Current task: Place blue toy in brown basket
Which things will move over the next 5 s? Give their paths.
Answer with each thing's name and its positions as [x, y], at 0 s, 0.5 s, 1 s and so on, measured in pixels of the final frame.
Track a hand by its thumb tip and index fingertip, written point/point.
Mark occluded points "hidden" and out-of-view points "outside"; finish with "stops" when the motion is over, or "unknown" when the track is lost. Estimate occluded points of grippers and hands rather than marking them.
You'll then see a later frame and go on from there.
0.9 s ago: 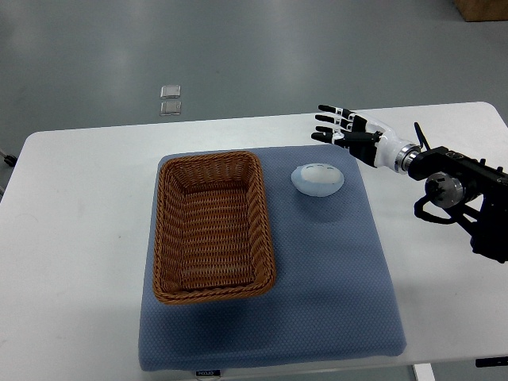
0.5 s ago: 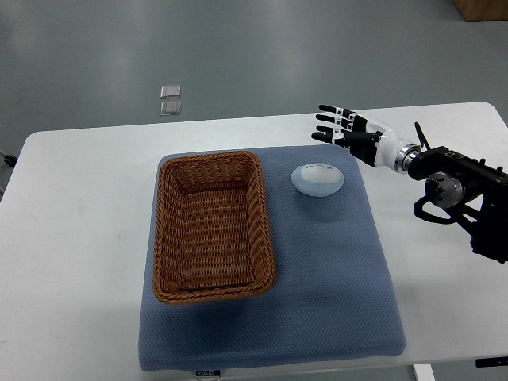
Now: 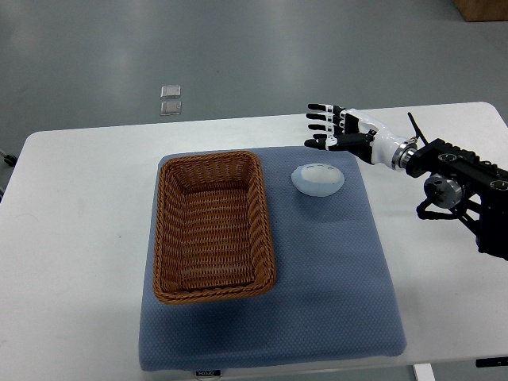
light blue plush toy: [317, 179] [317, 179] [317, 179] [317, 179] [319, 179] [305, 156] [248, 149] [202, 205] [214, 217] [207, 233] [208, 234]
five-fingered robot hand: [305, 144]/[314, 136] [307, 170]/[293, 138] [312, 190]/[284, 145] [318, 197]/[290, 154] [318, 192]/[303, 161] [303, 166]/[296, 134] [248, 159]/[240, 122] [204, 215]/[189, 180] [220, 232]/[194, 200] [226, 199]/[202, 144] [269, 173]/[247, 137]

